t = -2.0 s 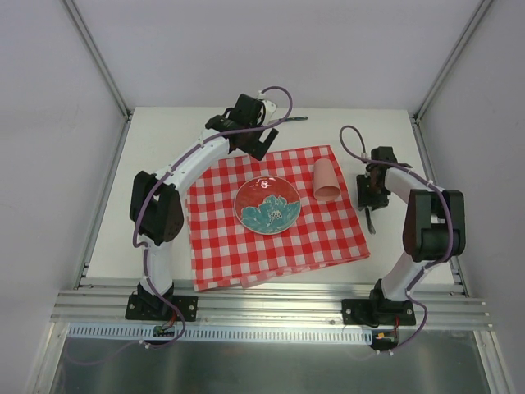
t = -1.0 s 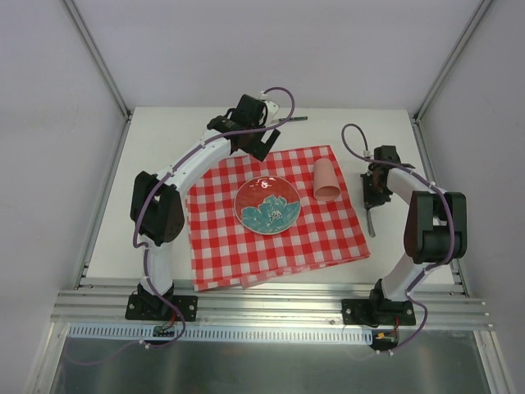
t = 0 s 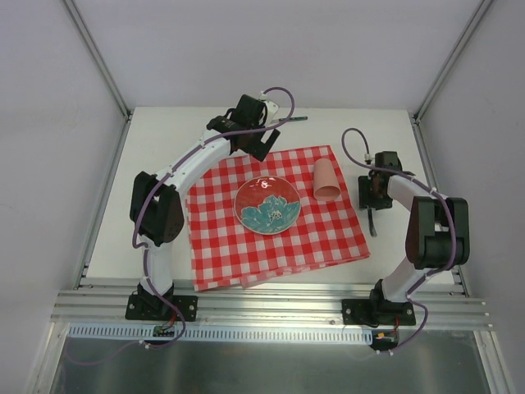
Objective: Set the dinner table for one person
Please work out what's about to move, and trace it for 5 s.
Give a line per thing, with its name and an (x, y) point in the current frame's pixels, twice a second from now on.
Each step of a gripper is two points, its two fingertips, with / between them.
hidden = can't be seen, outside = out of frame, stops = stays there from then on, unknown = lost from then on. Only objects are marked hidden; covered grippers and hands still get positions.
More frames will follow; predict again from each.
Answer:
robot's left gripper: (238, 138)/(262, 154) (238, 137)/(262, 153) (239, 137)/(263, 153) (236, 134)/(260, 151) (224, 137)/(249, 155) (218, 135)/(244, 153) (218, 119)/(245, 137) (236, 127)/(260, 147) (276, 122)/(299, 146) (252, 92)/(282, 114) (233, 97)/(263, 116)
robot's right gripper: (362, 208)/(375, 208) (368, 207)/(370, 207) (368, 207)/(370, 207) (372, 210)/(372, 210) (369, 229)/(377, 228) (371, 231)/(374, 231) (374, 223)/(374, 223) (373, 220)/(374, 220) (372, 185)/(393, 182) (352, 158)/(380, 152) (352, 199)/(374, 196)

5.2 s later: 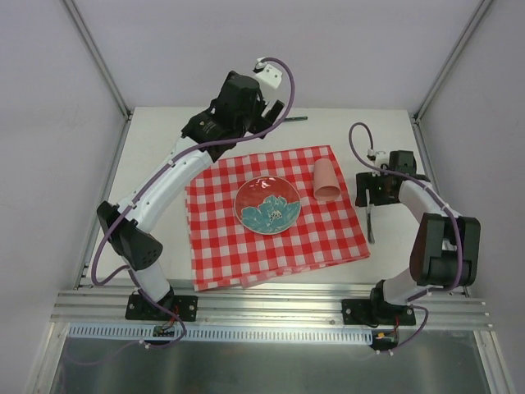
robot's left gripper: (232, 99)/(262, 118) (234, 101)/(263, 120) (236, 101)/(264, 120) (236, 99)/(265, 118) (237, 97)/(266, 116) (238, 98)/(267, 117) (239, 97)/(269, 116) (244, 98)/(273, 118) stops
robot's right gripper: (356, 203)/(376, 201) (361, 196)/(378, 195) (362, 198)/(374, 197) (369, 198)/(373, 197) (371, 198)/(371, 198) (366, 199)/(376, 198) (366, 201)/(374, 201) (363, 209)/(371, 209) (366, 207)/(366, 207) (366, 213)/(373, 212) (371, 227)/(378, 225)

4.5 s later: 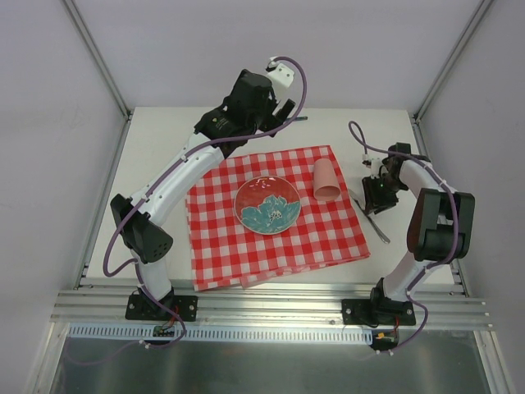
robot's right gripper: (366, 214)/(373, 213) (371, 228)/(378, 226) (375, 228)/(378, 227) (376, 227)/(378, 226) (378, 216)/(378, 216) (371, 226)/(381, 224) (369, 223)/(378, 221) (373, 222)/(375, 221) (373, 222)/(375, 221) stops

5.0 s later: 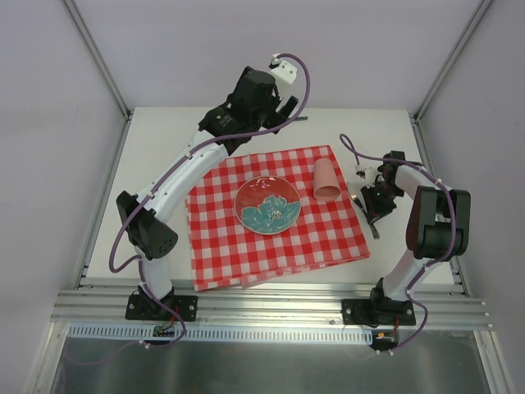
robot's left gripper: (247, 94)/(276, 114) (247, 93)/(276, 113) (248, 94)/(276, 113) (248, 93)/(277, 113) (251, 94)/(279, 114) (251, 93)/(280, 113) (252, 93)/(281, 112) (253, 94)/(282, 113) (256, 95)/(284, 114) stops

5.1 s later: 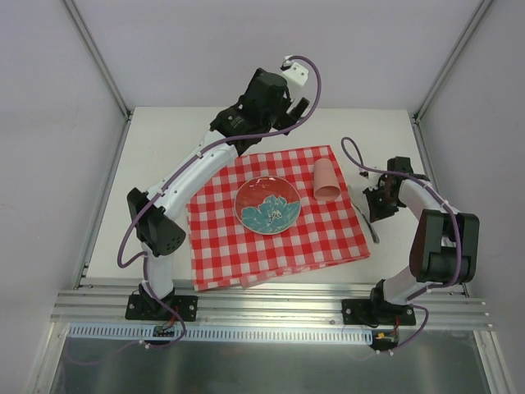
robot's right gripper: (371, 220)/(371, 220) (364, 219)/(373, 216) (366, 216)/(366, 216) (364, 218)/(364, 218) (362, 219)/(368, 217) (363, 238)/(370, 235) (369, 236)/(369, 236) (371, 238)/(371, 238) (367, 243)/(376, 240) (374, 235)/(374, 235) (376, 216)/(384, 214)

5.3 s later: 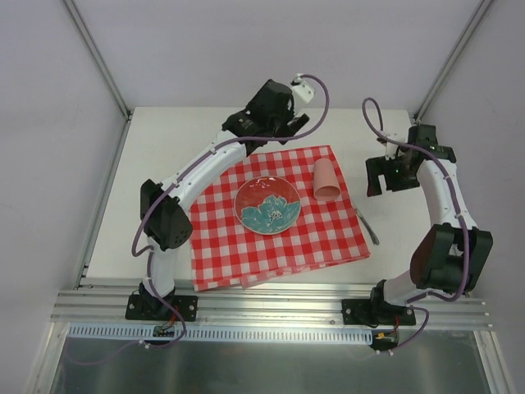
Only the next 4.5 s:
pink cup: (326, 180) (326, 180) (326, 180) (324, 177) (323, 166) (319, 161) (315, 159) stops
robot's left gripper: (262, 104)/(285, 127) (263, 127)/(276, 153) (189, 100)/(215, 116) (184, 95)/(212, 108) (185, 97)/(213, 111) (188, 100)/(216, 114) (188, 101)/(216, 114) (203, 105)/(229, 119) (233, 118)/(243, 140) (248, 96)/(257, 118)
robot's right gripper: (368, 194)/(393, 189) (355, 129)/(377, 126) (317, 188)/(327, 166) (328, 195)/(330, 170) (326, 142)/(326, 142) (325, 150)/(325, 150) (323, 151)/(325, 146) (320, 146)/(334, 131) (331, 148)/(348, 135) (331, 155)/(348, 144)

